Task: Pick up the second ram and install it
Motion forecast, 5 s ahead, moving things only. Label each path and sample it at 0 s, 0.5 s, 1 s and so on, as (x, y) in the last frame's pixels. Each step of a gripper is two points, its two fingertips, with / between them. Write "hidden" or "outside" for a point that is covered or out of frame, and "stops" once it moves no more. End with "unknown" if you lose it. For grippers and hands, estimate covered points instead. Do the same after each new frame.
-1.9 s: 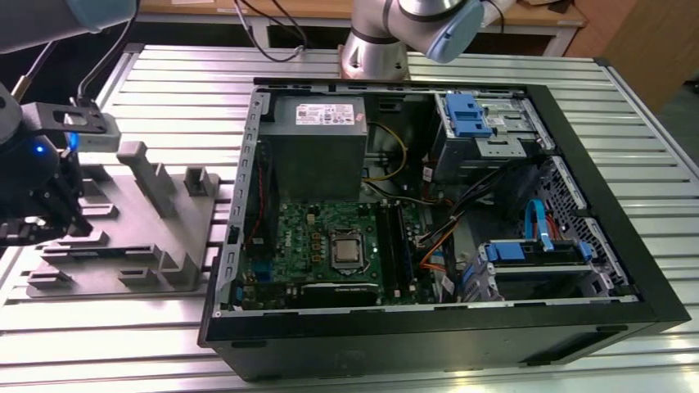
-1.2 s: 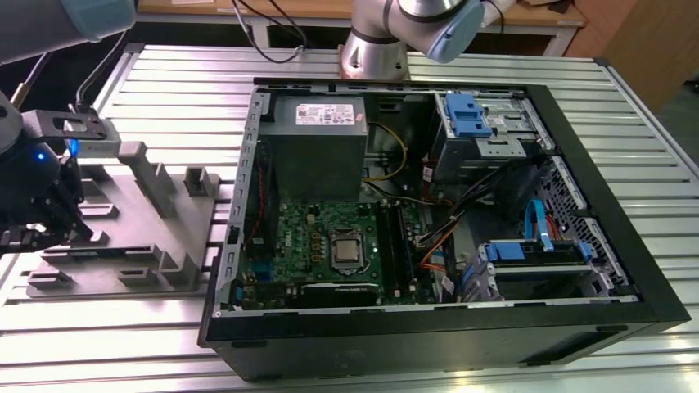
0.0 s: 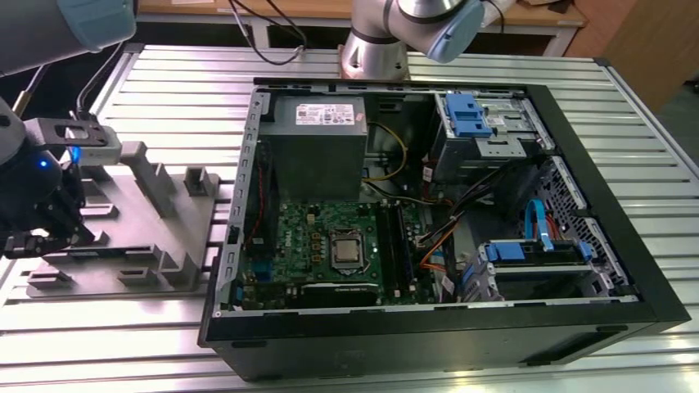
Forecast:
gripper: (86, 242)/(86, 242) (85, 244)/(85, 244) (87, 246)/(87, 246) (88, 246)/(88, 246) (88, 246)/(88, 246) (89, 244)/(88, 248) (92, 237)/(85, 255) (93, 236)/(86, 256) (95, 238)/(88, 258) stops

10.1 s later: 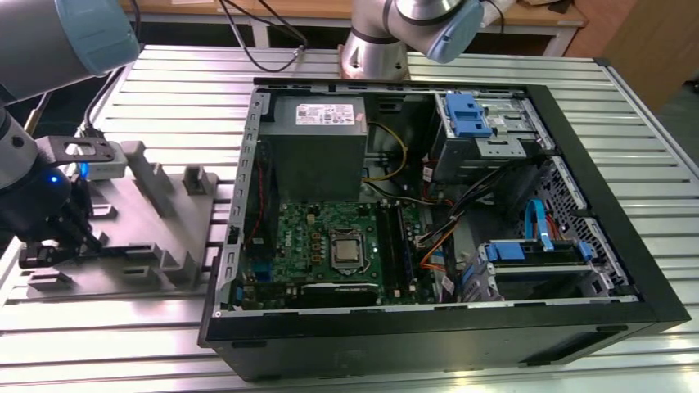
black RAM stick: (99, 252) (99, 252) (99, 252) (99, 252) (99, 252) (99, 252) (95, 251) (90, 247) (87, 245) stops

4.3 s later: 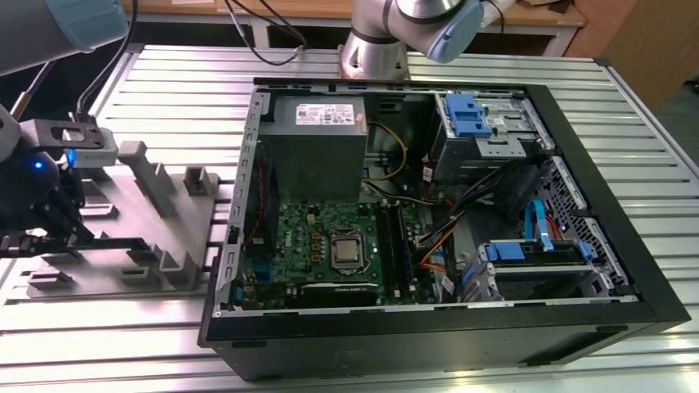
black RAM stick: (86, 245) (84, 242) (83, 240) (81, 238) (76, 233) (71, 227) (66, 221) (62, 217) (59, 213) (55, 209) (52, 206)
gripper: (85, 241)/(85, 241) (85, 241)/(85, 241) (83, 239)/(83, 239) (79, 236)/(79, 236) (73, 230)/(73, 230) (67, 224)/(67, 224) (60, 217)/(60, 217) (55, 213)/(55, 213) (54, 212)/(54, 212) (51, 210)/(51, 210) (45, 203)/(45, 203)

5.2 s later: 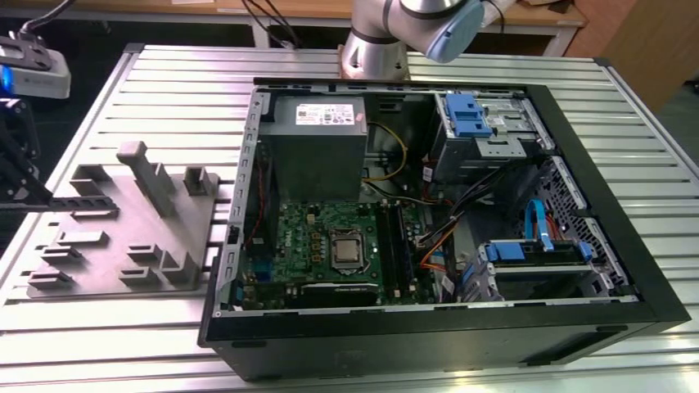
black RAM stick: (50, 204) (43, 196) (36, 188) (29, 180) (23, 173) (17, 167) (17, 164) (25, 164) (32, 164) (42, 164) (60, 164)
gripper: (42, 201)/(42, 201) (34, 193)/(34, 193) (25, 185)/(25, 185) (17, 177)/(17, 177) (6, 167)/(6, 167) outside outside (1, 159)/(1, 159) (11, 159)/(11, 159) (27, 159)/(27, 159) (43, 159)/(43, 159)

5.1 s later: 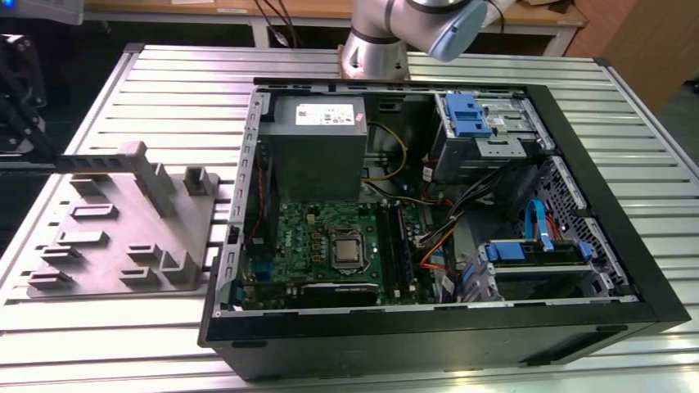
black RAM stick: (63, 164) (79, 164) (96, 164) (108, 163) (113, 162) (113, 160) (121, 159) (137, 159) (158, 159) (181, 159) (204, 159)
gripper: (47, 159)/(47, 159) (66, 159)/(66, 159) (85, 159)/(85, 159) (105, 159)/(105, 159) (104, 156)/(104, 156) (103, 155)/(103, 155) (109, 155)/(109, 155) (128, 155)/(128, 155) (150, 155)/(150, 155) (173, 155)/(173, 155) (196, 155)/(196, 155)

